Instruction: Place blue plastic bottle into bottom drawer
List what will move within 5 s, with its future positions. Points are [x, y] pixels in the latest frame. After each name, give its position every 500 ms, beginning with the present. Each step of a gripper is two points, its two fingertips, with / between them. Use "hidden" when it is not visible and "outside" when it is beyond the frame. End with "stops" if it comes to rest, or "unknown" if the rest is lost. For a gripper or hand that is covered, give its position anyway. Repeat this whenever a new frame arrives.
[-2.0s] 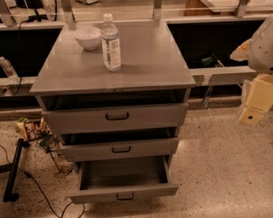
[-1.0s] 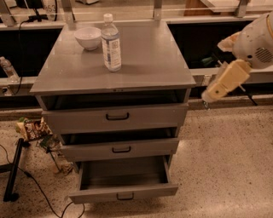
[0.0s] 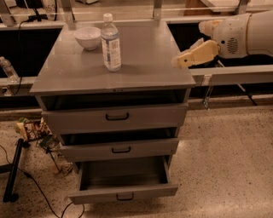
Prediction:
clear plastic bottle with blue label: [111, 45] [111, 45] [111, 45] [111, 45] [111, 45] [111, 45] [111, 45] [110, 45] [111, 42] [113, 37] [115, 32]
robot gripper with yellow fingers: [174, 64]/[177, 58] [166, 64]/[169, 58] [148, 62]/[152, 56] [128, 55]/[132, 49] [123, 53]/[127, 47] [120, 50]/[123, 44] [113, 45]/[117, 40] [106, 42]/[110, 35] [104, 37]/[108, 31] [104, 32]/[108, 27] [105, 27]/[108, 23]

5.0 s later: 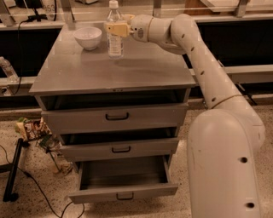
clear plastic bottle with blue label: [115, 32] [125, 29] [128, 32] [128, 36] [125, 38] [116, 57] [104, 106] [104, 122] [111, 144] [115, 151] [117, 154]
robot gripper with yellow fingers: [105, 27]/[108, 23] [115, 25]/[119, 19] [118, 27]/[122, 21] [117, 32]/[121, 25] [115, 33]/[119, 26] [105, 52]/[110, 43] [91, 106]/[96, 96] [91, 122]/[96, 113] [101, 145]/[104, 138] [106, 153]/[108, 145] [108, 157]/[110, 149]

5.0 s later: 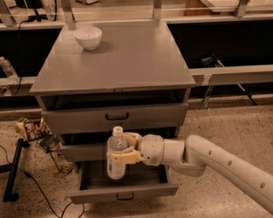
clear plastic bottle with blue label: [117, 154] [114, 155] [109, 154] [114, 162] [120, 171] [120, 172] [121, 176] [122, 176] [122, 177] [111, 195] [103, 199]
robot gripper with yellow fingers: [108, 157]/[110, 149] [105, 157]/[107, 149] [100, 157]/[102, 148] [106, 166]/[108, 156] [112, 175]/[113, 165] [112, 177]/[114, 167] [113, 180]/[115, 171] [113, 180]/[116, 171] [113, 181]/[116, 172] [104, 198]/[105, 190] [98, 202]/[99, 194]

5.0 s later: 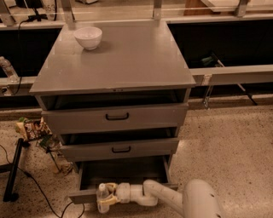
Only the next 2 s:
clear plastic bottle with blue label: [103, 199] [108, 187] [112, 181] [114, 173] [115, 170]
grey drawer with black handle: [124, 178] [123, 170] [123, 166] [123, 162] [122, 160]
robot gripper with yellow fingers: [98, 202]/[99, 194] [104, 191]/[104, 183] [108, 184]/[108, 176] [114, 175]/[113, 168] [114, 173]/[113, 166]

